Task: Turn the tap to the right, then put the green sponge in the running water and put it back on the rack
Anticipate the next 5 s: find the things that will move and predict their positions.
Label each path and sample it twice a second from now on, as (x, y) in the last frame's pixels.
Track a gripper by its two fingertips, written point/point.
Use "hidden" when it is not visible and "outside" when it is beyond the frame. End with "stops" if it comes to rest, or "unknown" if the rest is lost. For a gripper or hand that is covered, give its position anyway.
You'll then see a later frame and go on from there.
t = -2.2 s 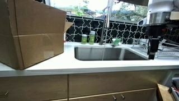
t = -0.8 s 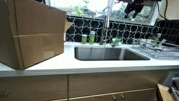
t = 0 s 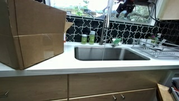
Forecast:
gripper: (124, 17)/(117, 17) (115, 20)/(108, 20) (108, 21)/(105, 21) (108, 21)/(105, 21) (110, 21)/(107, 21) (113, 22)/(110, 22) (115, 21)/(110, 21) (125, 17)/(119, 18) (126, 16)/(120, 17) (134, 22)/(127, 23) (129, 32)/(122, 31)

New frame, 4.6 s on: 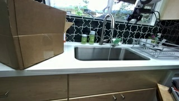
green sponge: (117, 42) (117, 42) (117, 42) (117, 42) (117, 42) (117, 41) (117, 40) (119, 35) (124, 31) (126, 32) (126, 32)
gripper: (135, 24)/(128, 25) (127, 33)/(120, 32) (121, 36)/(115, 34) (120, 38)/(114, 35) (119, 40)/(114, 38) (117, 40)/(116, 40) (117, 39)/(117, 39) (119, 34)/(118, 33) (124, 30)/(123, 30) (127, 30)/(127, 30) (128, 30)/(127, 30)

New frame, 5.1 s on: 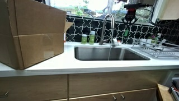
green sponge: (126, 32) (121, 38) (120, 40) (118, 40) (116, 39) (115, 39) (115, 39) (114, 39) (114, 39) (117, 41) (123, 40)
gripper: (128, 30)/(127, 30) (121, 35)/(120, 35) (122, 39)/(121, 40) (121, 38)/(120, 39) (119, 37)/(119, 38) (118, 38)/(118, 38) (119, 38)/(119, 38) (118, 38)/(118, 38) (117, 38)/(117, 39) (119, 39)/(118, 40) (126, 38)/(125, 39)

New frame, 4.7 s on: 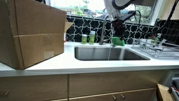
green sponge: (118, 41) (126, 39) (135, 36) (135, 35) (135, 34) (130, 33) (127, 33) (124, 34) (122, 36) (120, 38) (119, 39)
gripper: (122, 39)/(122, 40) (131, 36)/(130, 37) (139, 34)/(138, 34) (139, 34)/(138, 34) (139, 31)/(138, 31) (130, 30)/(129, 30) (129, 31)/(128, 30) (125, 32)/(125, 32) (122, 34)/(121, 34) (121, 36)/(120, 36) (120, 38)/(120, 38)

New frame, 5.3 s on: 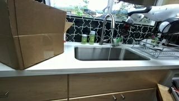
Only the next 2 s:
green sponge: (119, 40) (118, 57) hidden hidden hidden
gripper: (120, 39)/(119, 38) (122, 38)/(118, 36) (124, 37)/(118, 34) (127, 33)/(120, 30) (130, 28)/(122, 26)

